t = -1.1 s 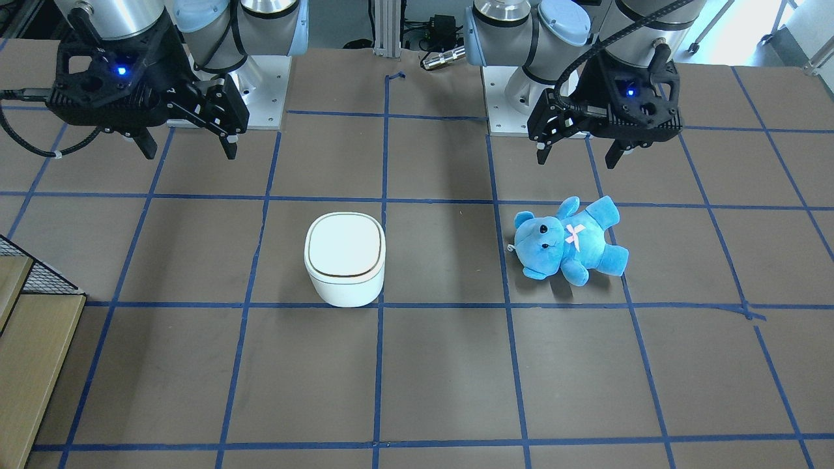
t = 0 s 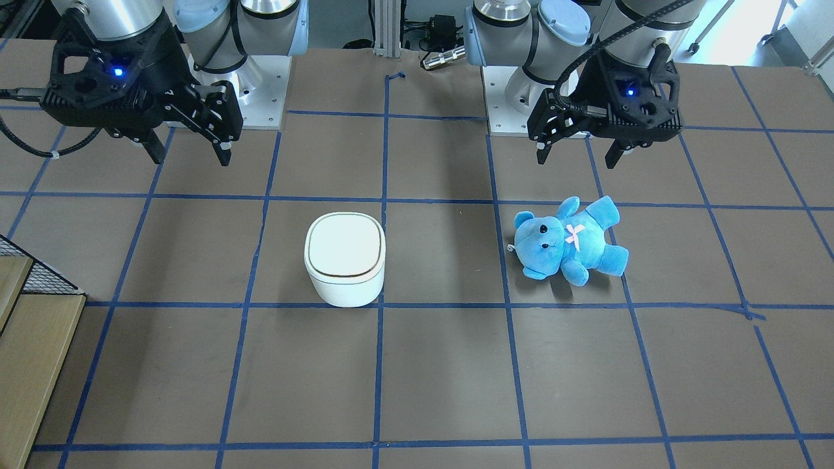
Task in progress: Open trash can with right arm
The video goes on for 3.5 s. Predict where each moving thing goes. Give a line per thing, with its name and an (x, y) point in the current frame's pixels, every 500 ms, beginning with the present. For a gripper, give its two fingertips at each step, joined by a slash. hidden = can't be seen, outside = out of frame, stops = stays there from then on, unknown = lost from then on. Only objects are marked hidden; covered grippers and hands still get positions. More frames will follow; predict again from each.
white trash can lid: (345, 244) (345, 244) (345, 244) (345, 244) (349, 241) (361, 232) stops
robot's right gripper: (229, 159)/(164, 157) (297, 183)/(279, 182) (322, 216)/(322, 216) (318, 230)/(318, 230) (318, 235)/(318, 235) (320, 217)/(307, 216) (297, 175)/(239, 168) (220, 160)/(147, 152)

